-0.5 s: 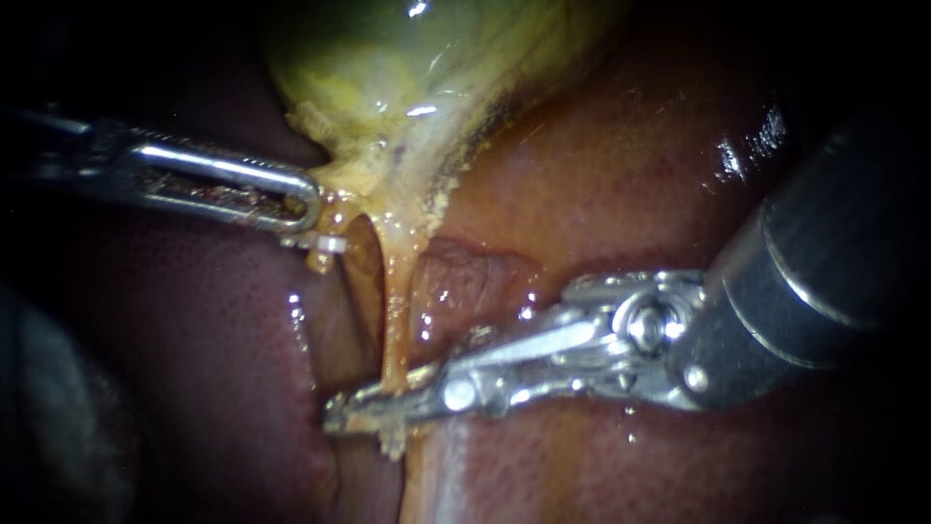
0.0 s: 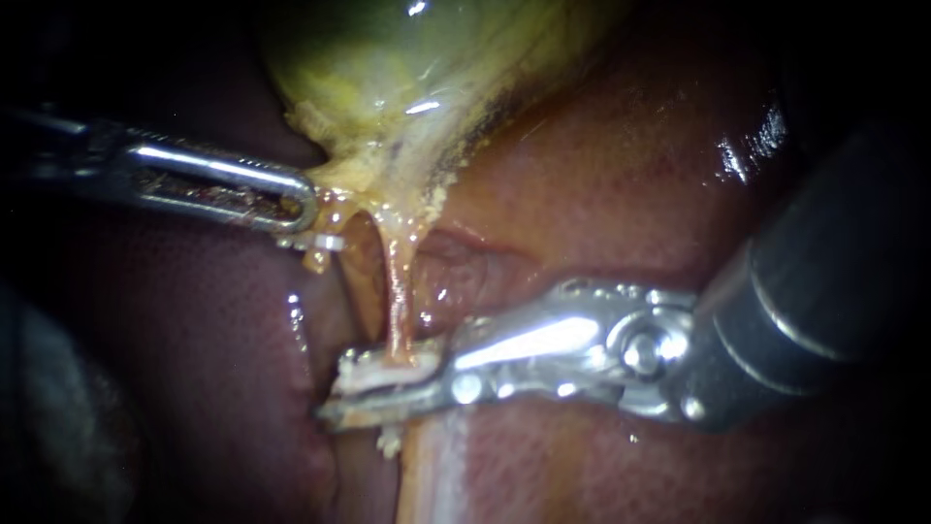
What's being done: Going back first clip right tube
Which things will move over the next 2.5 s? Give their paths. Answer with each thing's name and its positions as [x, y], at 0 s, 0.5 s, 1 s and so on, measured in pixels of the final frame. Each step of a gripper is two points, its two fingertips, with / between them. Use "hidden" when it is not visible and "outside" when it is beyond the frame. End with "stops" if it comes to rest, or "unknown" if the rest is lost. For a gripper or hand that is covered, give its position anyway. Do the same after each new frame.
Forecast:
white surgical clip: [384, 376] [417, 370] [409, 373] [406, 374] [416, 378] [425, 381]
green gallbladder with ducts: [426, 99] [426, 99] [426, 99] [426, 99] [435, 108] [442, 115]
small white clip: [313, 243] [313, 243] [313, 243] [313, 243] [339, 254] [359, 262]
left gripper: [316, 199]/[308, 224] [313, 198]/[305, 224] [310, 198]/[303, 224] [308, 198]/[301, 224] [339, 209]/[332, 235] [364, 218]/[356, 245]
right gripper: [343, 358]/[319, 416] [384, 335]/[364, 418] [477, 274]/[468, 374] [563, 233]/[561, 339] [569, 235]/[568, 343] [573, 237]/[573, 346]

